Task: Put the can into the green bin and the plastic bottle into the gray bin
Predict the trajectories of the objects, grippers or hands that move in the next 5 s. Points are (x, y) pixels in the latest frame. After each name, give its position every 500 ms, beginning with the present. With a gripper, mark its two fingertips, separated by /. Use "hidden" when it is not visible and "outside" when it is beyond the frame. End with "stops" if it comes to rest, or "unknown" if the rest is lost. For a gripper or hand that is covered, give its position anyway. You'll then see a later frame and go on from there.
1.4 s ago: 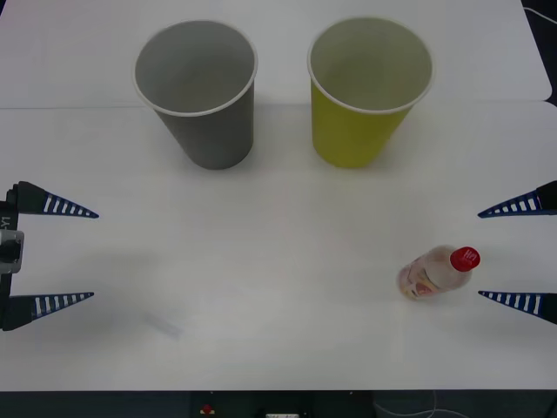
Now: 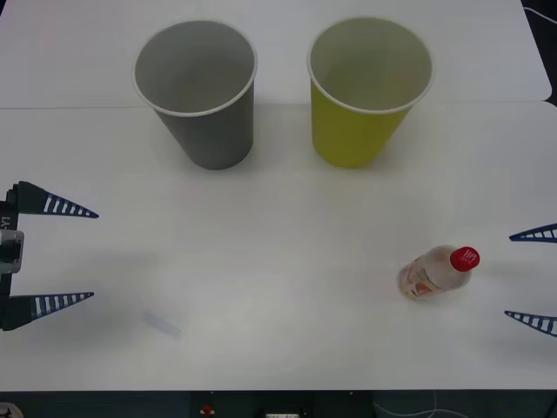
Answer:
plastic bottle with red cap: (437, 272) (437, 272) (437, 272) (437, 272) (437, 272) (437, 271) (438, 268) (440, 251) (437, 229) (402, 174) (367, 118)
robot's right gripper: (509, 315)/(511, 246) (492, 324)/(500, 258) (462, 315)/(475, 255) (428, 309)/(441, 254) (409, 302)/(422, 249) (414, 282)/(417, 266) (417, 278)/(419, 268) (422, 274)/(423, 263) (415, 250)/(417, 240) (388, 211)/(394, 204) (358, 156)/(364, 148)

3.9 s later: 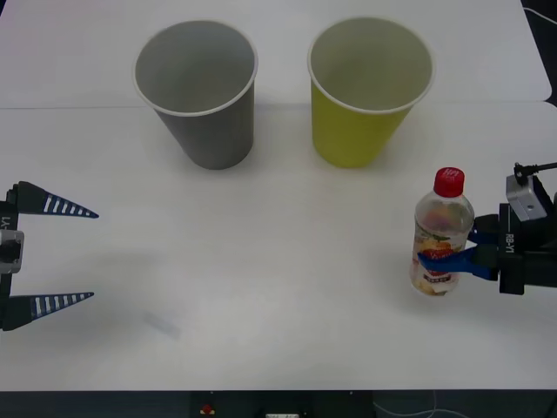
plastic bottle with red cap: (441, 237) (407, 181) (372, 125) (320, 68) (244, 32) (198, 26) (184, 37) (188, 60) (191, 82) (191, 88) (191, 88)
robot's right gripper: (417, 254)/(419, 244) (392, 218)/(397, 211) (363, 166)/(368, 158) (304, 93)/(311, 85) (226, 39)/(234, 32) (172, 28)/(182, 21) (161, 29)/(178, 17) (147, 35)/outside (201, 33)/outside (284, 80)/(308, 26) (379, 161)/(387, 95)

